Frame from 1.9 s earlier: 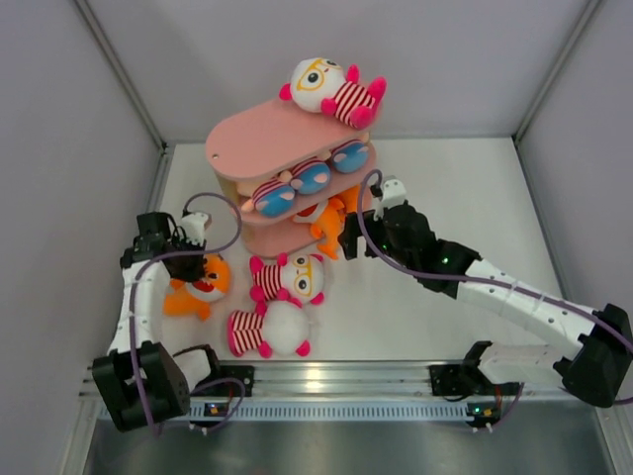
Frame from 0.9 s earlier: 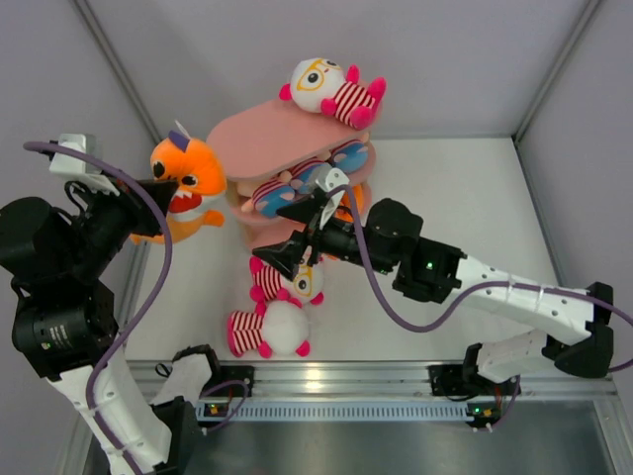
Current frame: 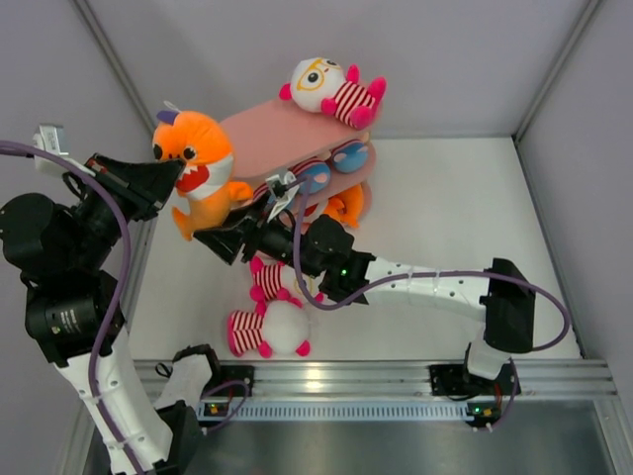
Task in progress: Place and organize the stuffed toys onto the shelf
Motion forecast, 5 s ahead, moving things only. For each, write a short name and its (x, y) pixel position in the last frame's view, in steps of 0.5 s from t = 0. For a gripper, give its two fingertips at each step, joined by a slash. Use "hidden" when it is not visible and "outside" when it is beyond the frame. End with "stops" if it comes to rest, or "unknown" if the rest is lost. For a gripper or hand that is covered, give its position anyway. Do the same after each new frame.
orange shark plush: (199, 169) (198, 173) (210, 180) (253, 203) (307, 274) (327, 272) (318, 243) (304, 256) (283, 259) (276, 250) (283, 243)
white and pink striped plush: (270, 330) (270, 330) (270, 330) (270, 330) (270, 330) (270, 330) (270, 330) (264, 335) (255, 338) stops
white and pink striped plush: (289, 279) (289, 279) (289, 279) (289, 279) (289, 279) (289, 279) (289, 279) (273, 286) (256, 291) (249, 290) (249, 288)
robot's left gripper: (179, 159)/(179, 159) (179, 162)/(181, 160) (123, 189)/(168, 180) (95, 219)/(146, 203) (97, 232)/(147, 216) (166, 237)/(200, 237) (210, 259)/(237, 273) (216, 264)/(241, 282) (183, 244)/(216, 259) (183, 254)/(217, 266) (180, 253)/(215, 263)
robot's right gripper: (195, 232)/(207, 219) (204, 222)/(204, 221) (221, 224)/(222, 223) (266, 243)/(267, 242) (326, 319)/(326, 318) (342, 306)/(343, 305) (325, 272)/(326, 272) (329, 285)/(329, 285) (279, 295)/(280, 295) (285, 273)/(286, 273) (286, 268)/(287, 268)

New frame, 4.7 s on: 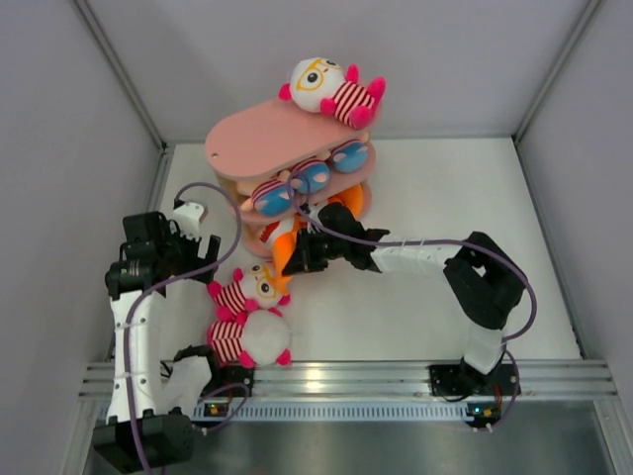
orange shark plush: (282, 245) (283, 241) (282, 230) (279, 227) (278, 229) (279, 228) (272, 218) stops
robot's right gripper: (285, 272)/(286, 272) (287, 267)/(287, 267) (279, 256)/(280, 256) (280, 253)/(292, 253) (289, 261)/(303, 263) (296, 264)/(296, 264) (276, 237)/(276, 237) (274, 245)/(291, 247) (273, 270)/(294, 264) (283, 331)/(302, 317) (270, 342)/(288, 328)

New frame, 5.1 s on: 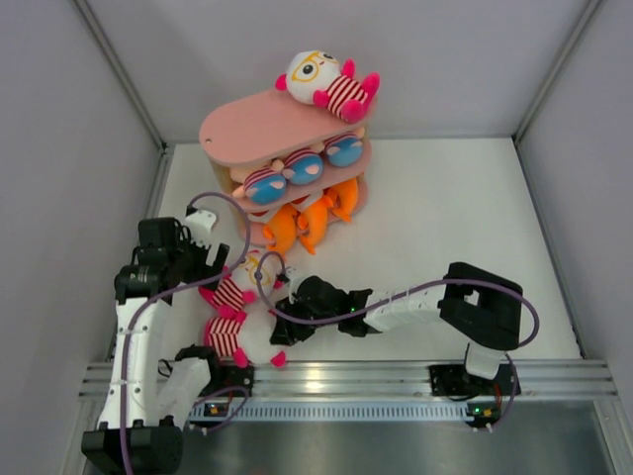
white and pink striped plush: (246, 337) (251, 308) (249, 263) (245, 258) (245, 256) (235, 224) (226, 165) (235, 152) (240, 152) (260, 127) (295, 83)
robot's left gripper: (187, 261)/(221, 274) (201, 243)/(232, 259) (230, 228)/(254, 256) (244, 247)/(260, 270) (252, 257)/(252, 258) (237, 219)/(237, 219) (218, 146)/(218, 146) (225, 135)/(225, 135) (230, 140)/(230, 140) (189, 123)/(217, 122) (132, 177)/(178, 167)
robot's right gripper: (272, 340)/(280, 334) (282, 307)/(282, 307) (278, 261)/(278, 260) (272, 259)/(273, 259) (265, 255)/(265, 255) (296, 243)/(318, 222) (273, 225)/(292, 199) (239, 230)/(256, 193) (233, 204)/(242, 185) (243, 140)/(244, 139) (309, 120)/(310, 119)

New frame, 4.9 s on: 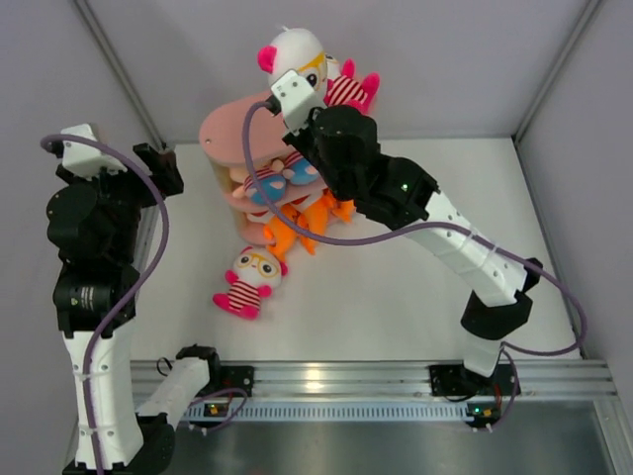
white and pink striped plush: (301, 77) (279, 98) (276, 104) (274, 107) (274, 107) (274, 107) (274, 107) (277, 107) (284, 110) stops
robot's left gripper: (125, 162)/(171, 150) (129, 180)/(175, 170) (131, 180)/(177, 171) (141, 177)/(186, 170) (149, 176)/(194, 171) (154, 178)/(197, 174) (155, 179)/(198, 175) (156, 179)/(199, 176) (155, 179)/(199, 176) (163, 200)/(206, 202) (159, 245)/(199, 250)
robot's right gripper: (309, 121)/(310, 120) (301, 125)/(302, 124) (295, 137)/(303, 119) (276, 152)/(301, 122) (318, 92)/(346, 81) (302, 101)/(321, 95) (302, 100)/(319, 96) (326, 106)/(327, 106) (317, 104)/(336, 102) (340, 141)/(375, 137) (264, 293)/(291, 280)

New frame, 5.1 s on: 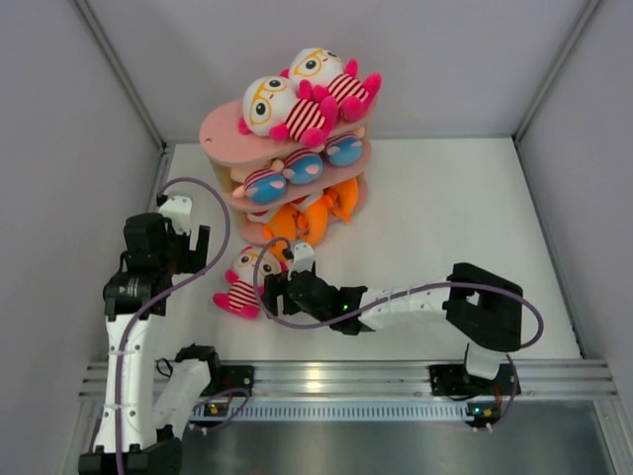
white and pink striped plush: (251, 282) (250, 283) (258, 289) (290, 303) (293, 289) (250, 217) (227, 192) (216, 177) (211, 169) (217, 149) (216, 139)
robot's left gripper: (157, 248)/(198, 253) (158, 249)/(199, 254) (158, 249)/(199, 254) (158, 247)/(198, 254) (152, 243)/(194, 249) (144, 201)/(195, 229) (194, 226)/(229, 274) (194, 195)/(226, 238) (212, 204)/(215, 208) (208, 165)/(209, 167) (219, 158)/(220, 160)
robot's right gripper: (260, 298)/(287, 287) (242, 312)/(266, 306) (241, 319)/(248, 318) (308, 326)/(309, 325) (314, 293)/(314, 291) (287, 211)/(288, 209) (264, 203)/(265, 201) (250, 186)/(251, 184) (243, 178)/(244, 176) (250, 159)/(259, 141) (276, 162)/(295, 135)

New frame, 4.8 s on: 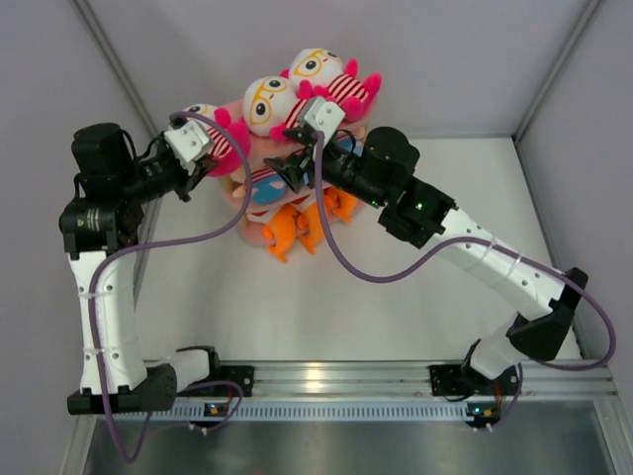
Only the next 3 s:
white and pink striped plush: (214, 140) (220, 138) (225, 136) (230, 131) (229, 123) stops
robot's left gripper: (216, 160)/(217, 161) (232, 158)/(232, 159) (242, 160)/(242, 162) (250, 159)/(251, 161) (238, 142)/(252, 174) (209, 136)/(237, 173) (158, 253)/(196, 263)
robot's right gripper: (265, 158)/(282, 133) (305, 159)/(328, 131) (313, 162)/(337, 134) (313, 169)/(339, 140) (318, 180)/(344, 151) (342, 179)/(374, 156) (460, 233)/(494, 245)

